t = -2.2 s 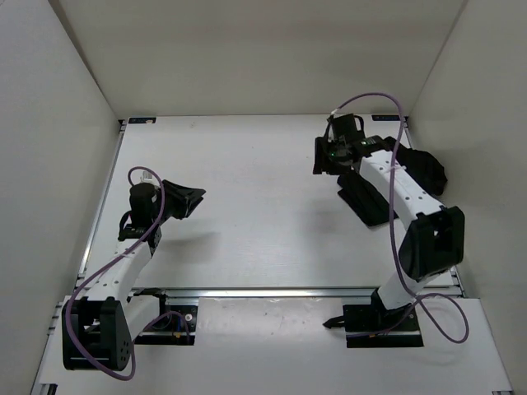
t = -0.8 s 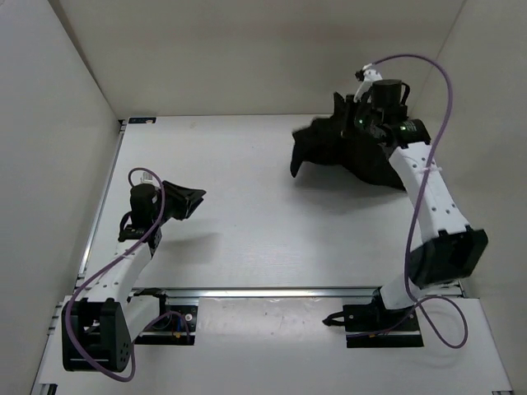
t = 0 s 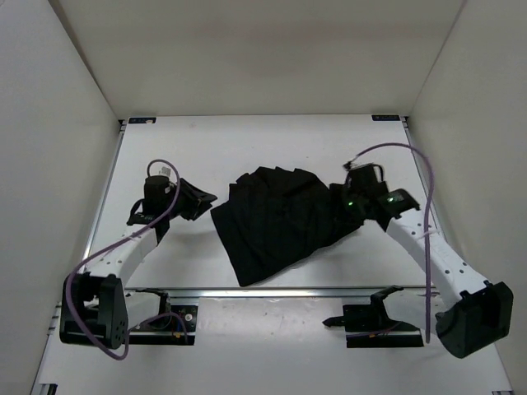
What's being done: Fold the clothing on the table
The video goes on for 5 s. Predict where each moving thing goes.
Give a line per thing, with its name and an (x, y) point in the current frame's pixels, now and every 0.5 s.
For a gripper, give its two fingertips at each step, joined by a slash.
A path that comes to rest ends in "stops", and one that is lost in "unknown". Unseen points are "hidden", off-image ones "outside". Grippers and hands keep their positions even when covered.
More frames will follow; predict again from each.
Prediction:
black pleated skirt: (278, 221) (277, 221) (282, 207) (281, 198) (277, 193) (272, 188) (266, 191) (259, 195) (257, 197) (259, 198) (274, 203)
robot's left gripper: (210, 205)/(215, 196) (212, 213)/(222, 203) (233, 207)/(233, 207) (234, 214)/(239, 210) (228, 231)/(236, 224) (245, 233)/(245, 233) (239, 113)/(239, 113) (222, 237)/(222, 236) (222, 231)/(222, 231) (223, 232)/(223, 232) (219, 236)/(224, 231)
robot's right gripper: (323, 220)/(336, 222) (282, 259)/(300, 260) (304, 243)/(304, 243) (332, 178)/(346, 182) (311, 212)/(326, 214) (311, 217)/(311, 217) (339, 117)/(339, 117) (323, 214)/(332, 215) (280, 236)/(289, 238) (263, 229)/(275, 231) (274, 236)/(274, 236)

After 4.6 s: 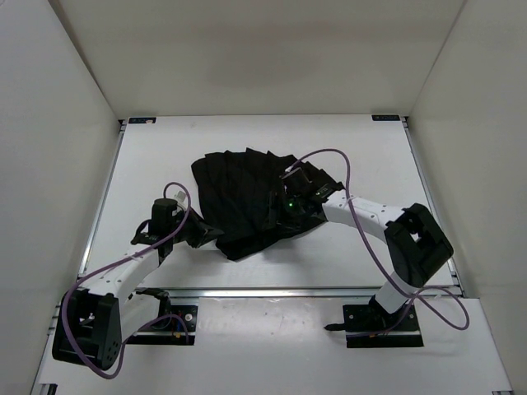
black pleated skirt: (259, 198) (278, 204) (291, 205) (298, 193) (310, 206) (311, 208) (289, 188) (268, 169) (274, 185) (272, 132) (268, 187)
robot's left gripper: (223, 233)/(223, 232) (217, 236)/(222, 230) (221, 237)/(226, 232) (217, 235)/(223, 229) (226, 238)/(233, 231) (242, 209)/(251, 203) (256, 217)/(256, 217) (202, 136)/(202, 136) (210, 124)/(210, 124) (215, 177)/(216, 173) (216, 242)/(224, 234)
robot's right gripper: (264, 230)/(277, 232) (282, 229)/(282, 229) (305, 220)/(305, 220) (315, 137)/(315, 137) (329, 260)/(329, 260) (332, 258)/(332, 258) (330, 254)/(330, 254) (346, 165)/(346, 165) (324, 128)/(324, 128) (326, 161)/(328, 164) (330, 228)/(341, 234)

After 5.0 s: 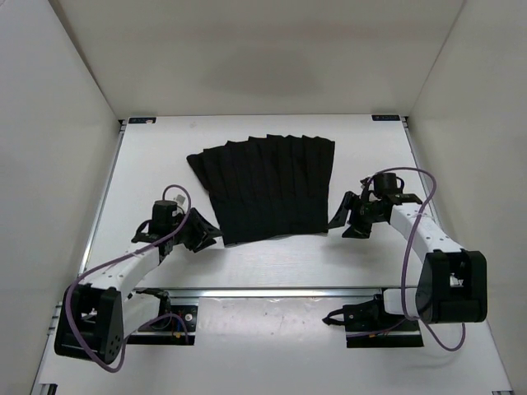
black pleated skirt: (268, 187) (268, 187) (272, 192) (276, 197) (279, 197) (280, 194) (288, 197) (275, 199) (281, 199) (301, 199) (314, 201)
robot's left gripper: (215, 241)/(223, 233) (225, 235)/(233, 228) (225, 208)/(225, 208) (221, 258)/(221, 258) (215, 160)/(219, 151) (208, 203)/(215, 192) (230, 203)/(230, 203) (240, 224)/(240, 224) (237, 223)/(237, 223) (223, 222)/(227, 217) (216, 206)/(219, 201)
robot's right gripper: (330, 228)/(341, 234) (323, 224)/(332, 229) (326, 211)/(326, 211) (327, 274)/(327, 274) (341, 168)/(349, 174) (333, 217)/(342, 226) (341, 216)/(341, 216) (334, 182)/(334, 182) (251, 225)/(251, 225) (251, 224)/(251, 224) (311, 219)/(311, 219)

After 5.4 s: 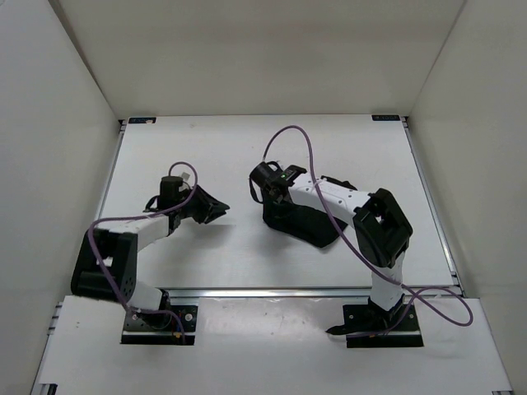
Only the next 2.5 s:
robot's left gripper: (226, 212)/(229, 206) (256, 211)/(263, 204) (274, 214)/(274, 214) (273, 218)/(273, 218) (249, 224)/(252, 219) (223, 212)/(229, 200)
robot's right gripper: (288, 214)/(288, 214) (289, 220)/(289, 220) (285, 216)/(285, 216) (268, 217)/(268, 217) (271, 228)/(278, 225) (276, 212)/(291, 208)

